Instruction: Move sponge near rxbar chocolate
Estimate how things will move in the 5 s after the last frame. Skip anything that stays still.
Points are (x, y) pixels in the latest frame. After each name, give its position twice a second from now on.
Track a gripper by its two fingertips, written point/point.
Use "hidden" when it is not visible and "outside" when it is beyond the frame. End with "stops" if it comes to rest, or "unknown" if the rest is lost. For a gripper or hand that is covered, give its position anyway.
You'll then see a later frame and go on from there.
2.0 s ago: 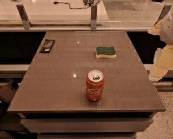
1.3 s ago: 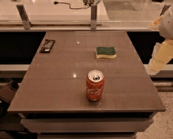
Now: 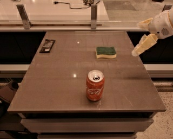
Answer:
robot gripper with yellow fingers: (134, 54)/(138, 25) (128, 57)/(132, 31) (123, 60)/(126, 36) (122, 60)/(126, 36) (118, 61)/(123, 37) (115, 62)/(121, 39) (113, 63)/(121, 41) (111, 64)/(119, 43) (109, 65)/(117, 43) (107, 64)/(114, 45) (105, 63)/(109, 48)

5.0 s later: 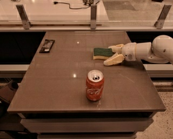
green and yellow sponge: (103, 54) (101, 55) (101, 55) (101, 55) (101, 55) (98, 42) (96, 27) (90, 20) (81, 20) (72, 24) (66, 27)
robot gripper with yellow fingers: (105, 63)/(109, 48) (104, 60)/(107, 49) (104, 60)/(108, 50) (104, 60)/(108, 50) (104, 60)/(108, 50) (102, 48)/(106, 37) (99, 33)/(105, 21) (93, 25)/(98, 14) (83, 25)/(88, 15) (74, 28)/(77, 18) (69, 31)/(72, 22)

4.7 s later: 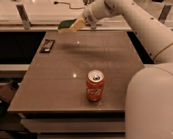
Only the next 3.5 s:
green and yellow sponge: (69, 26) (65, 28) (63, 31) (62, 34) (61, 37) (61, 37) (62, 40) (63, 43)
robot gripper with yellow fingers: (71, 29)/(74, 20) (68, 32)/(70, 23) (66, 35)/(68, 26) (64, 38)/(67, 29) (63, 40)/(66, 32) (63, 40)/(66, 32) (62, 42)/(66, 32) (61, 44)/(66, 33)

